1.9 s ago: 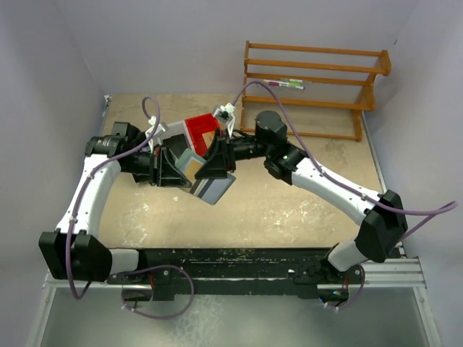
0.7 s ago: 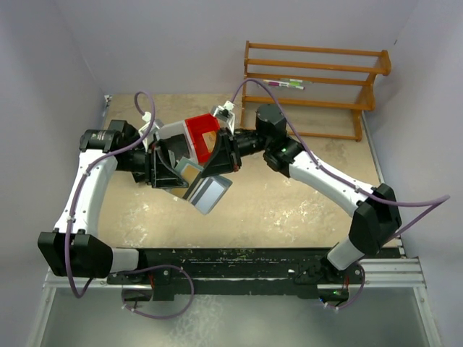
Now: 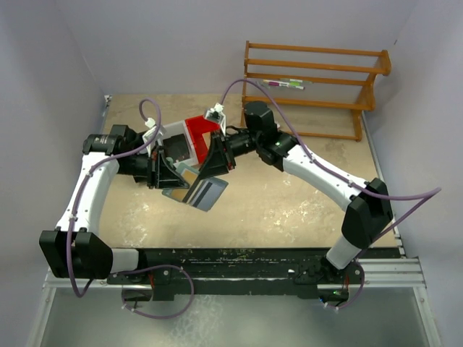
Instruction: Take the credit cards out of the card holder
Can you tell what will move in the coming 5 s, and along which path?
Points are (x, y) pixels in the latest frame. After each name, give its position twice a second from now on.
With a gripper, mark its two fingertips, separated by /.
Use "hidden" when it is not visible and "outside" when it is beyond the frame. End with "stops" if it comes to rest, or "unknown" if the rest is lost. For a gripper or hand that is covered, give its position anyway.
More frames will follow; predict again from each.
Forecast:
green card holder: (195, 187) (185, 166) (182, 157) (182, 156) (181, 156) (181, 159) (181, 160) (181, 160) (180, 158) (175, 156) (173, 157)
gold card with black stripe: (185, 186) (180, 165) (177, 156) (177, 155) (176, 155) (177, 159) (183, 163) (184, 163) (203, 160) (218, 138) (218, 122)
silver card with black stripe: (208, 194) (199, 171) (195, 160) (195, 159) (194, 158) (194, 164) (195, 166) (195, 166) (194, 164) (189, 161) (186, 162)
robot's left gripper: (189, 185)/(189, 185) (180, 163)/(180, 163) (180, 153)/(180, 153) (180, 153)/(180, 153) (179, 153)/(179, 153) (180, 157)/(180, 157) (180, 158)/(180, 158) (180, 158)/(180, 158) (179, 156)/(179, 156) (175, 148)/(175, 149) (170, 157)/(170, 157)
robot's right gripper: (198, 176)/(198, 174) (212, 143)/(218, 136) (186, 163)/(189, 161) (184, 163)/(185, 163) (184, 163)/(184, 163) (186, 167)/(186, 167) (194, 169)/(194, 169) (192, 160)/(191, 160) (204, 161)/(204, 161) (229, 131)/(229, 131) (222, 131)/(222, 131)

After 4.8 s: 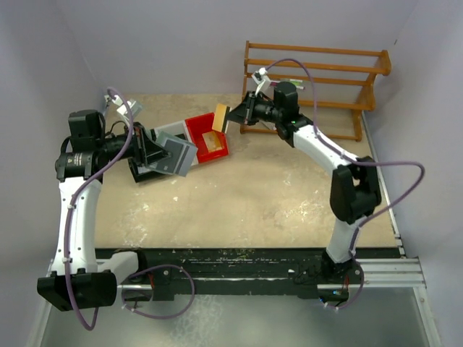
green card holder: (171, 154) (175, 159) (179, 165) (181, 167) (181, 168) (181, 169) (184, 171) (182, 169) (179, 169) (180, 171) (183, 169)
gold card with black stripe: (221, 118) (215, 127) (208, 137) (207, 142) (211, 143) (211, 143) (211, 143) (211, 143) hidden hidden hidden
silver card with black stripe: (184, 159) (189, 165) (193, 171) (195, 174) (196, 176) stops
robot's left gripper: (172, 153)/(172, 153) (171, 159)/(171, 159) (175, 164)/(176, 164) (177, 168)/(177, 168) (177, 167)/(177, 167) (177, 167)/(176, 167) (177, 167)/(177, 167) (176, 166)/(176, 166) (177, 170)/(177, 170) (177, 170)/(177, 170) (177, 166)/(177, 175)
robot's right gripper: (226, 116)/(226, 116) (216, 134)/(216, 134) (208, 139)/(208, 139) (206, 127)/(217, 125) (207, 124)/(217, 115) (199, 169)/(193, 155) (194, 172)/(193, 169) (191, 170)/(191, 167) (182, 172)/(180, 166) (187, 176)/(181, 166) (178, 163)/(178, 163)

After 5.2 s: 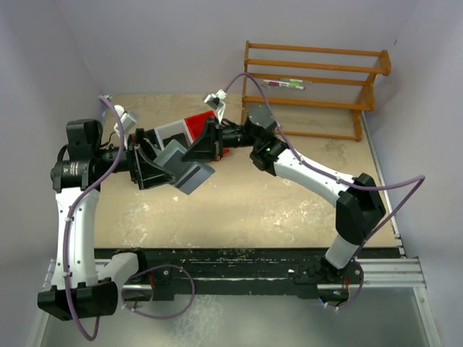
green card holder: (184, 167) (182, 158) (180, 154) (181, 157) (182, 160) (184, 151) (184, 146) (186, 146) (186, 145) (186, 152) (187, 158)
silver card with black stripe: (195, 178) (188, 172) (184, 170) (183, 173) (182, 175) (180, 166) (175, 158) (175, 156) (174, 153) (174, 160) (175, 166)
robot's left gripper: (177, 164)/(177, 177) (177, 161)/(178, 168) (179, 164)/(179, 165) (178, 161)/(178, 162) (178, 168)/(178, 168) (178, 164)/(181, 171) (180, 161)/(180, 164) (179, 160)/(179, 161) (179, 159)/(179, 160) (177, 165)/(179, 165) (179, 170)/(180, 170)
robot's right gripper: (181, 157)/(181, 157) (196, 131)/(196, 131) (194, 144)/(194, 143) (194, 152)/(192, 145) (187, 150)/(187, 149) (193, 144)/(193, 144) (197, 140)/(197, 140) (200, 140)/(200, 140) (228, 128)/(231, 131) (213, 133)/(219, 128) (195, 161)/(197, 158)

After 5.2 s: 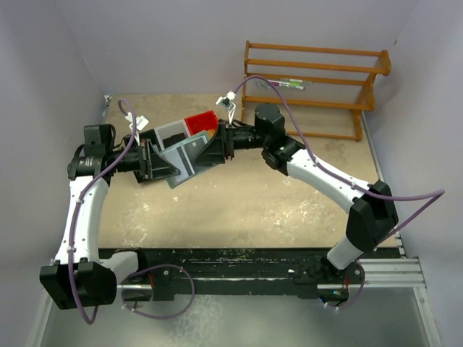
robot's left gripper: (179, 170)/(180, 171) (179, 171)/(180, 172) (179, 171)/(180, 172) (178, 171)/(179, 172) (179, 175)/(180, 176) (180, 179)/(180, 180) (179, 179)/(179, 180) (180, 177)/(179, 179) (179, 176)/(179, 177) stops
robot's right gripper: (194, 160)/(195, 157) (187, 164)/(188, 162) (187, 163)/(187, 163) (184, 163)/(184, 162) (183, 166)/(183, 166) (189, 170)/(188, 170) (187, 170)/(187, 170) (195, 171)/(195, 171) (196, 172)/(196, 172) (193, 170)/(191, 169) (188, 168)/(188, 168)

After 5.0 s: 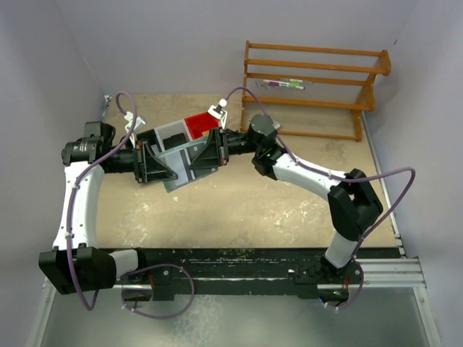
green card holder: (187, 164) (188, 163) (188, 163) (188, 163) (188, 166) (187, 170) (187, 170) (187, 166) (171, 151) (155, 135) (166, 138)
silver card with black stripe: (176, 170) (177, 168) (178, 168) (179, 167) (181, 169) (184, 171) (191, 167) (201, 159) (213, 145) (176, 155) (153, 162)
robot's left gripper: (178, 174)/(178, 175) (178, 173)/(178, 174) (179, 173)/(179, 174) (179, 172)/(178, 174) (179, 173)/(179, 176) (179, 174)/(179, 176) (179, 175)/(179, 176) (179, 172)/(179, 173) (170, 158)/(171, 160) (149, 137)/(153, 139) (160, 143)/(162, 145)
robot's right gripper: (188, 168)/(188, 168) (190, 168)/(190, 168) (197, 165)/(197, 165) (190, 167)/(190, 167) (187, 172)/(187, 172) (192, 174)/(192, 174) (195, 173)/(193, 172) (195, 170)/(195, 170) (220, 150)/(220, 150) (181, 156)/(181, 156) (155, 159)/(155, 159)

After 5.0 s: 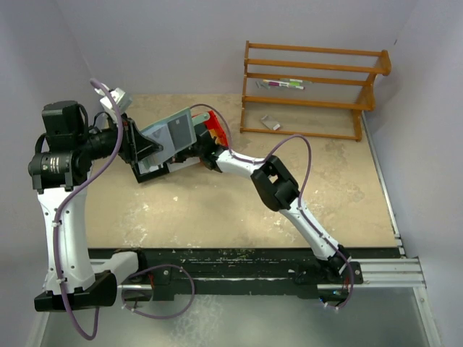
green card holder: (167, 138) (169, 141) (170, 141) (172, 142) (174, 143) (176, 144) (183, 153) (185, 155) stops
gold card with black stripe: hidden (211, 143) (211, 143) (211, 143) hidden hidden (245, 171) stops
silver card with black stripe: (152, 163) (150, 163) (150, 163) (150, 163) (154, 164) (163, 169) (177, 175) stops
black, white and red tray: (178, 147) (178, 147) (178, 147) (178, 147) (182, 149) (194, 154) (209, 164) stops
robot's left gripper: (160, 144)/(163, 146) (163, 147)/(165, 149) (163, 147)/(166, 150) (164, 148)/(167, 150) (165, 149)/(167, 151) (167, 149)/(169, 151) (172, 157)/(173, 159) (175, 160)/(175, 161) stops
robot's right gripper: (155, 159)/(155, 159) (148, 155)/(150, 156) (157, 145)/(164, 144) (190, 121)/(205, 120) (192, 141)/(198, 140) (208, 152)/(213, 152) (220, 165)/(231, 165) (237, 156)/(242, 147) (226, 152)/(224, 146) (217, 152)/(216, 148) (215, 155)/(213, 151)

